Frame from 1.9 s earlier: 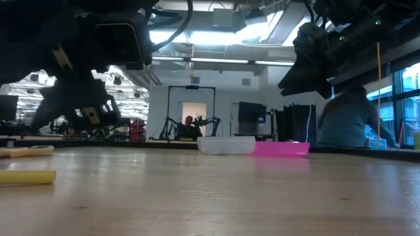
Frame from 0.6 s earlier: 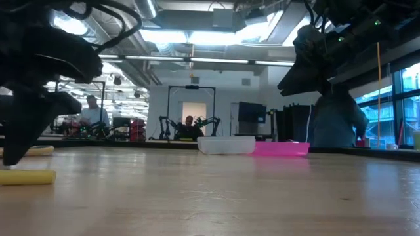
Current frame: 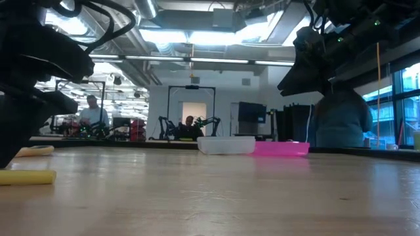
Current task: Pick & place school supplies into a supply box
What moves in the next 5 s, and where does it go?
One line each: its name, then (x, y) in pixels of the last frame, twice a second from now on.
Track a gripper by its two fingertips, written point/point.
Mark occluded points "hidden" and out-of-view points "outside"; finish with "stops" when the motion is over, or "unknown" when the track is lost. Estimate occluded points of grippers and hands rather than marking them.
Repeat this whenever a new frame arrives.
yellow marker: hidden (3, 163) (4, 163) (26, 155) (105, 132) (178, 98) (227, 85) (229, 117) (228, 131) (229, 143) (230, 150)
robot's left gripper: outside outside (5, 171)/outside (38, 161)/(28, 161) (143, 128)/(141, 127) (223, 70)/(222, 69) (245, 64)/(244, 65) (243, 113)/(241, 115) (240, 125)/(238, 128) (238, 129)/(234, 133) (242, 105)/(240, 107)

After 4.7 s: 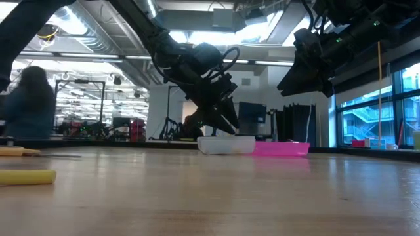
robot's left gripper: (238, 128)/(234, 133) (249, 75)/(247, 74) (250, 34)/(248, 19) (180, 87)/(171, 54) (104, 102)/(78, 64) (94, 104)/(48, 48) (40, 130)/outside (1, 164)/outside (38, 169)/(4, 150) (26, 161)/outside outside

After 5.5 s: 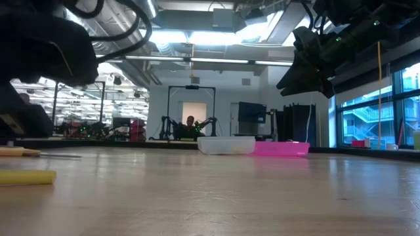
yellow marker: (26, 177) (31, 171) (40, 167) (49, 163) (50, 163) (51, 162) (51, 161) (51, 161) (51, 161) (51, 161) (60, 155)
robot's left gripper: outside outside outside (23, 180)/(23, 180) (32, 172)/(32, 172) (66, 156)/(61, 153) (74, 143)/(69, 143) (45, 140)/(40, 138) (28, 150)/(20, 151) (17, 167)/(9, 170) (18, 168)/(15, 170)

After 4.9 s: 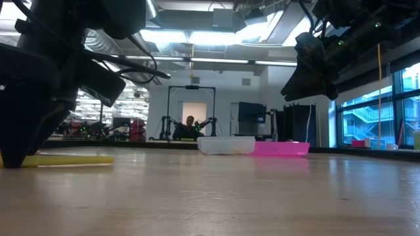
yellow marker: (52, 161) (91, 132) (202, 89) (227, 102) (229, 129) (232, 142) (232, 142) (234, 150) stops
robot's left gripper: (17, 169)/(13, 171) (85, 135)/(84, 134) (212, 90)/(214, 88) (226, 100)/(229, 98) (229, 134)/(232, 132) (228, 137)/(231, 134) (227, 138)/(231, 135) (235, 131)/(244, 123) (228, 104)/(235, 97) (160, 91)/(158, 84) (88, 118)/(87, 113)
robot's right gripper: (282, 95)/(285, 100) (282, 95)/(285, 100) (282, 94)/(285, 99) (284, 97)/(287, 102) (288, 101)/(291, 106) (289, 102)/(292, 107) (289, 103)/(292, 107) (289, 102)/(292, 107) (292, 106)/(295, 110) (291, 105)/(294, 109) (289, 104)/(293, 108)

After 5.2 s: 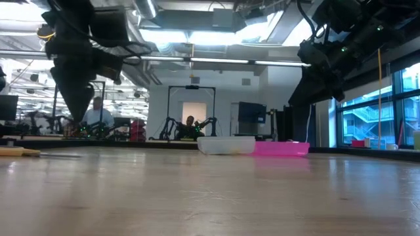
yellow-handled scissors: (30, 153) (30, 153) (30, 153) (30, 153) (30, 153) (48, 154) (65, 155) (79, 155) stops
robot's left gripper: (79, 121)/(77, 116) (46, 130)/(43, 129) (10, 132)/(4, 133) (11, 133)/(3, 134) outside outside (28, 152)/(22, 151) (56, 150)/(52, 148) (66, 136)/(59, 135) (66, 138)/(58, 138) (62, 140)/(48, 136)

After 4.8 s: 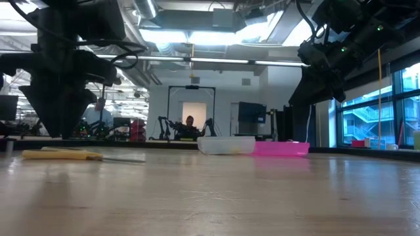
yellow-handled scissors: (78, 155) (78, 155) (78, 155) (78, 155) (81, 155) (98, 146) (154, 115) (205, 87) (221, 119) (222, 133) (219, 135)
robot's left gripper: (67, 138)/(58, 137) (66, 140)/(51, 135) (69, 139)/(50, 138) (62, 148)/(43, 150) (57, 161)/(39, 164) (58, 160)/(51, 162) (142, 121)/(141, 121) (191, 99)/(193, 98) (213, 126)/(217, 124) (211, 140)/(216, 138) (209, 141)/(215, 138)

